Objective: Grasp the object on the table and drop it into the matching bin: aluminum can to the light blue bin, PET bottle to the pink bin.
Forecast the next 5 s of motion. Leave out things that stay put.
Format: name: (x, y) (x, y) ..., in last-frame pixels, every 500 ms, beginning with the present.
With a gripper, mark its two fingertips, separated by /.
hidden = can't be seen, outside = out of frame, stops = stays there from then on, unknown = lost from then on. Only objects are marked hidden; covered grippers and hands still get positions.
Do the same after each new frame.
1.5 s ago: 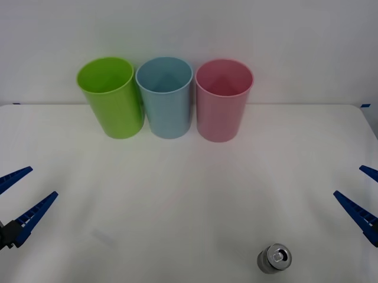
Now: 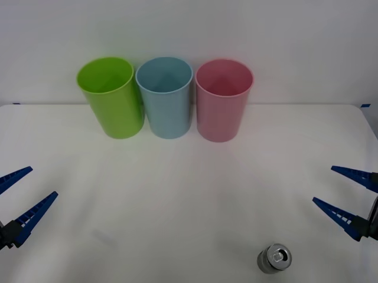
robot's right gripper: (317, 197)/(333, 169) (324, 216)/(334, 182) (335, 233)/(339, 195) (329, 249)/(330, 209) (318, 267)/(316, 224) (307, 280)/(303, 235) outside/(287, 237) outside/(272, 240) outside/(264, 239) outside/(264, 238) (263, 265)/(264, 253)

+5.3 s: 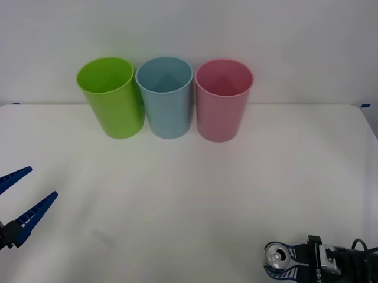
aluminum can: (277, 259) (267, 243) (258, 227) (246, 206) (230, 169) (214, 130) (195, 95) (186, 64) (175, 46) (165, 39) (159, 37)
robot's right gripper: (263, 259)/(263, 256) (260, 251)/(260, 248) (252, 234)/(252, 231) (232, 207)/(233, 204) (216, 167)/(217, 164) (200, 125)/(201, 123) (181, 91)/(182, 89) (171, 57)/(173, 55) (165, 44)/(167, 42) (147, 31)/(149, 30) (144, 31)/(147, 29)

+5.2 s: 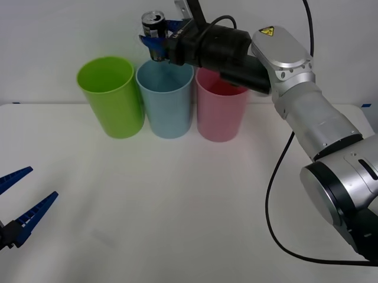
robot's right gripper: (141, 34)/(152, 24) (135, 40)/(160, 16) (152, 46)/(173, 22) (183, 59)/(203, 33) (211, 96)/(228, 66) (231, 136)/(250, 104) (254, 168)/(273, 136) (279, 186)/(300, 155) (290, 201)/(310, 169) (303, 214)/(324, 182) (309, 219)/(332, 187)

